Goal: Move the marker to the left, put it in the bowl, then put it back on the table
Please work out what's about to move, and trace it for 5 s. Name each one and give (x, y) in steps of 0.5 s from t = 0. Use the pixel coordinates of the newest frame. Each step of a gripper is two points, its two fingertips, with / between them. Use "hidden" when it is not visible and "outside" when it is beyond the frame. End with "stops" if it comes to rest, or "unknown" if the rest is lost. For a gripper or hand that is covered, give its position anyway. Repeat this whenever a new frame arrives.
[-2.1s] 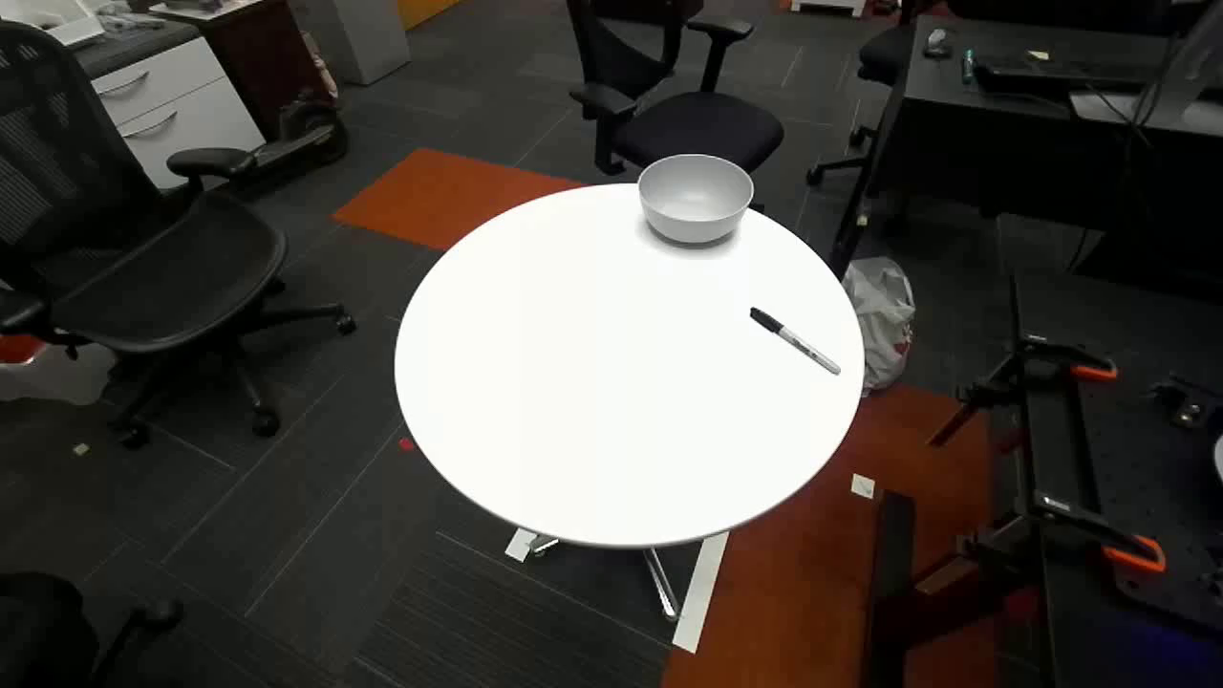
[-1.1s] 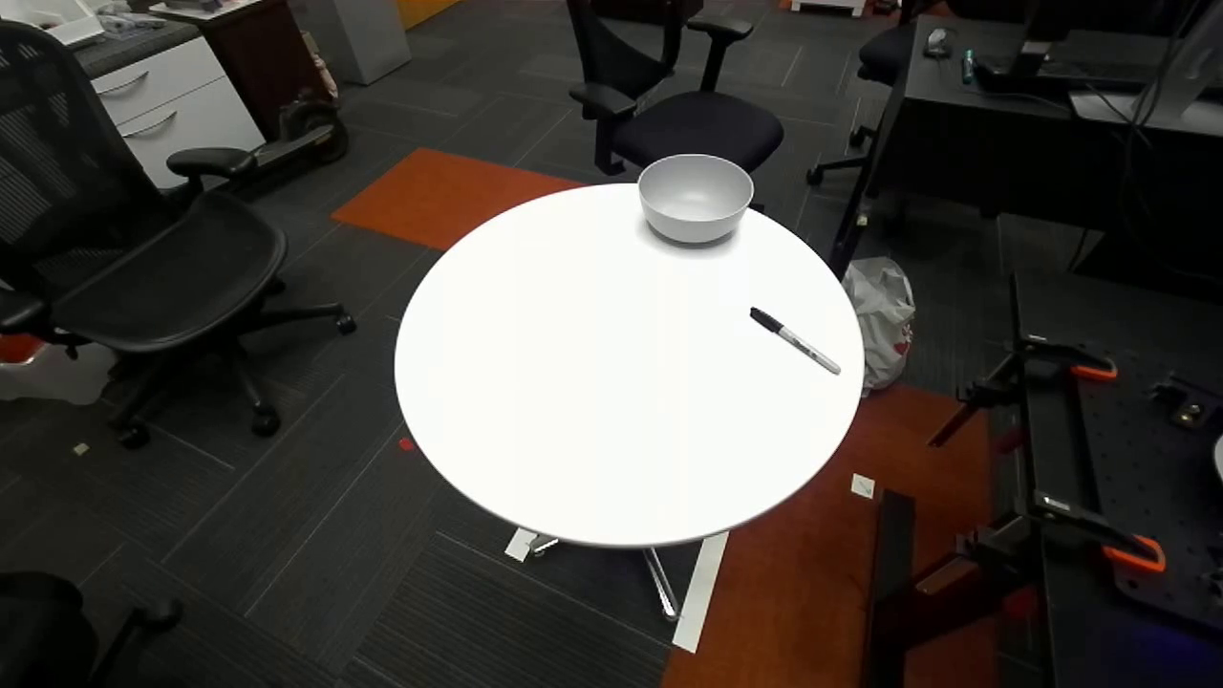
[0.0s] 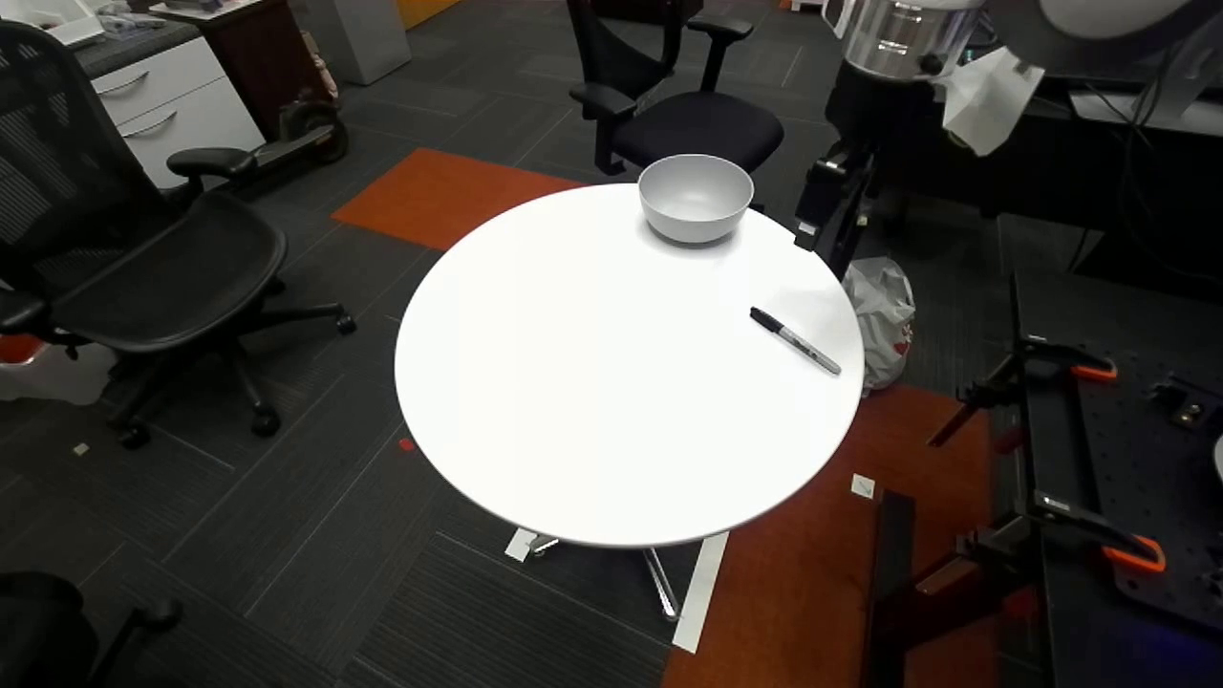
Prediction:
gray marker with black cap: (795, 340) (795, 340) (795, 340) (795, 340) (788, 335) (742, 337) (656, 352) (601, 395) (579, 418) stops
gripper: (839, 201)/(807, 241) (808, 256)/(773, 295) (797, 284)/(763, 323) (786, 305)/(762, 332) (773, 317)/(767, 323) (718, 299)/(713, 305) (626, 326)/(620, 334) (568, 378)/(562, 386) (547, 400)/(541, 410) (550, 380)/(527, 424) (553, 316)/(538, 383)

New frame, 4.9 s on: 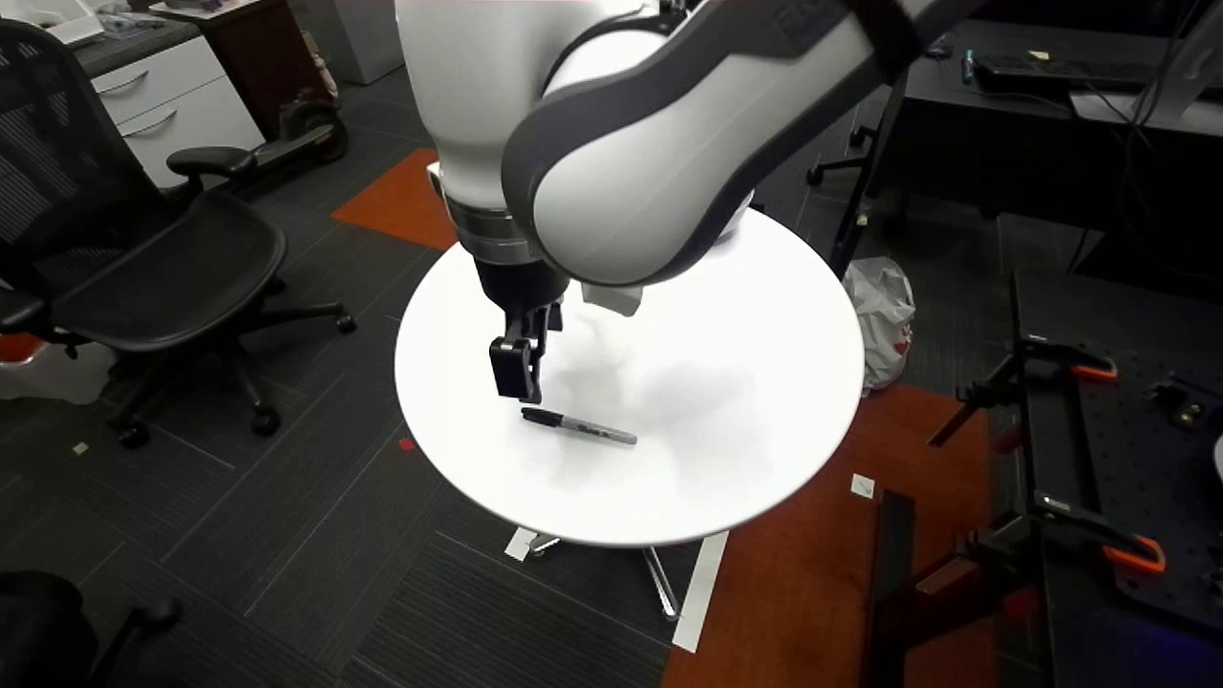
gray marker with black cap: (579, 426) (579, 426) (579, 426) (579, 426) (579, 426) (579, 426) (580, 424) (584, 410) (581, 379) (590, 227) (656, 127)
gripper: (550, 333)/(530, 400) (563, 302)/(558, 370) (572, 320)/(571, 388) (569, 334)/(570, 403) (569, 352)/(571, 418) (573, 361)/(575, 426) (574, 370)/(578, 434) (572, 392)/(573, 421) (571, 387)/(571, 397) (575, 231)/(573, 239) (644, 112)/(640, 119)

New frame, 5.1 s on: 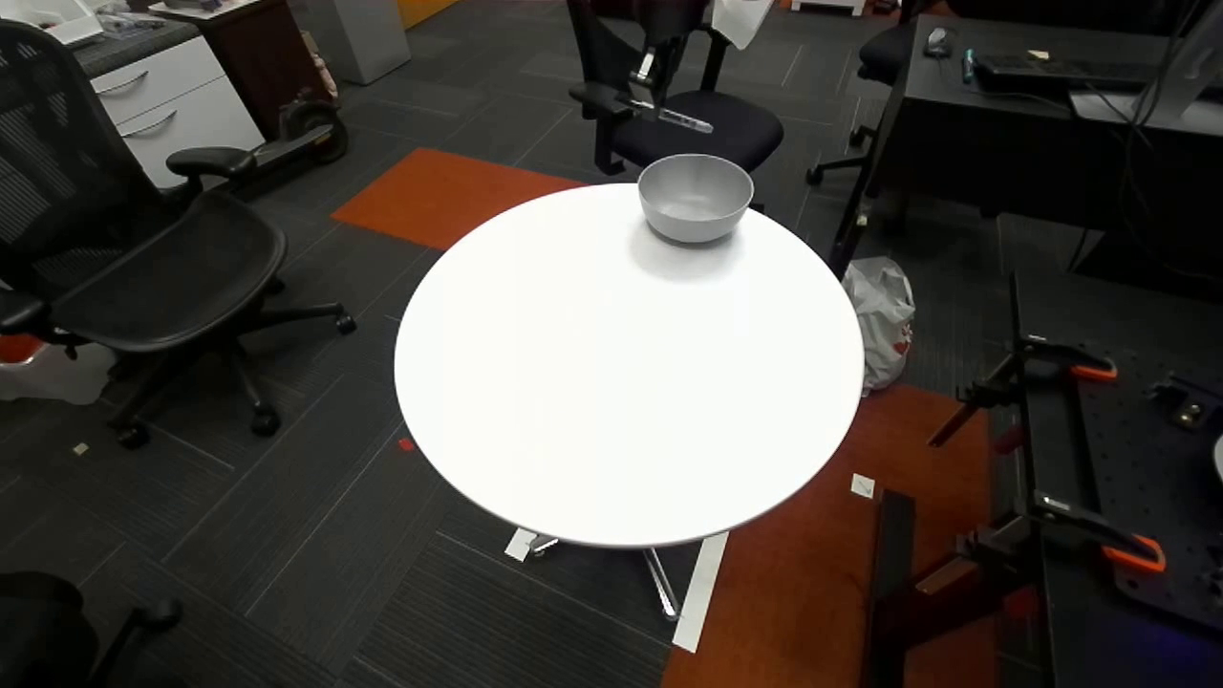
gray marker with black cap: (665, 115) (678, 155) (690, 196) (696, 212) (696, 212) (696, 212) (696, 212) (696, 212) (696, 212) (696, 208) (690, 192)
gripper: (652, 109)/(648, 115) (678, 132)/(674, 139) (681, 119)/(659, 147) (682, 114)/(656, 154) (676, 126)/(666, 167) (675, 130)/(668, 171) (683, 159)/(676, 199) (687, 171)/(680, 210) (688, 186)/(681, 220) (685, 202)/(683, 214) (678, 196)/(676, 203)

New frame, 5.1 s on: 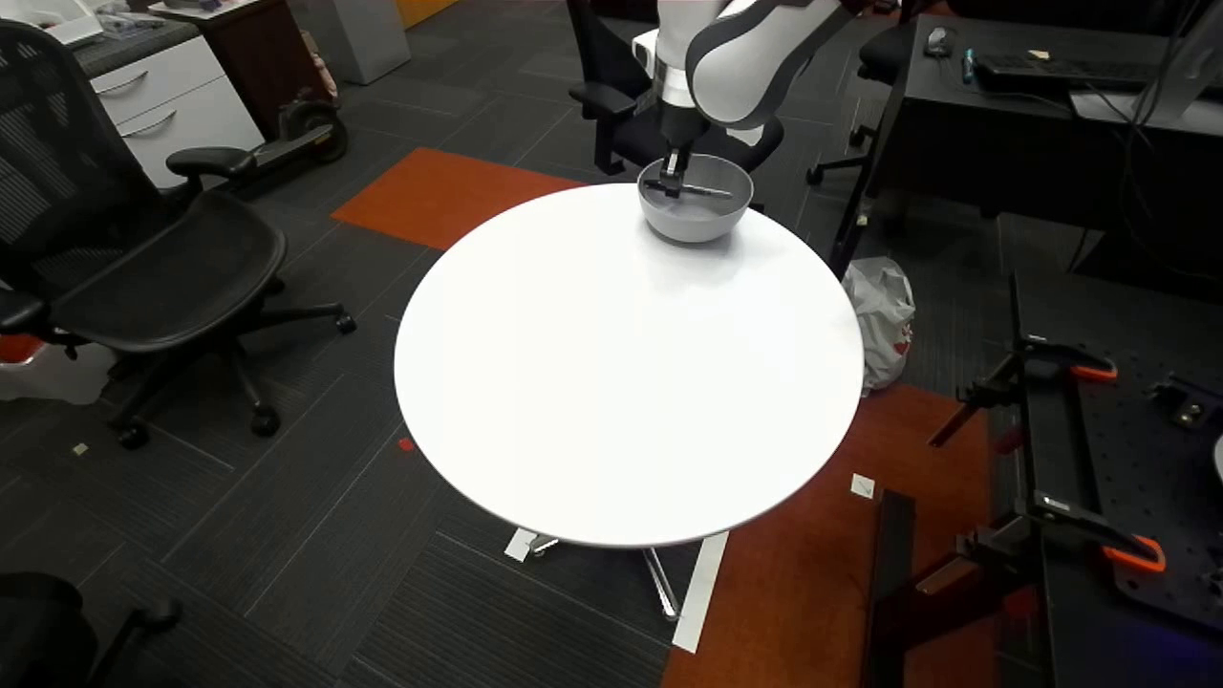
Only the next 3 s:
gray marker with black cap: (688, 187) (666, 148) (659, 168) (674, 239) (691, 285) (686, 288) (680, 290)
gripper: (675, 186)/(673, 193) (648, 130)/(645, 139) (634, 157)/(632, 166) (658, 246)/(660, 256) (680, 290)/(687, 297) (674, 287)/(698, 306) (656, 262)/(704, 303)

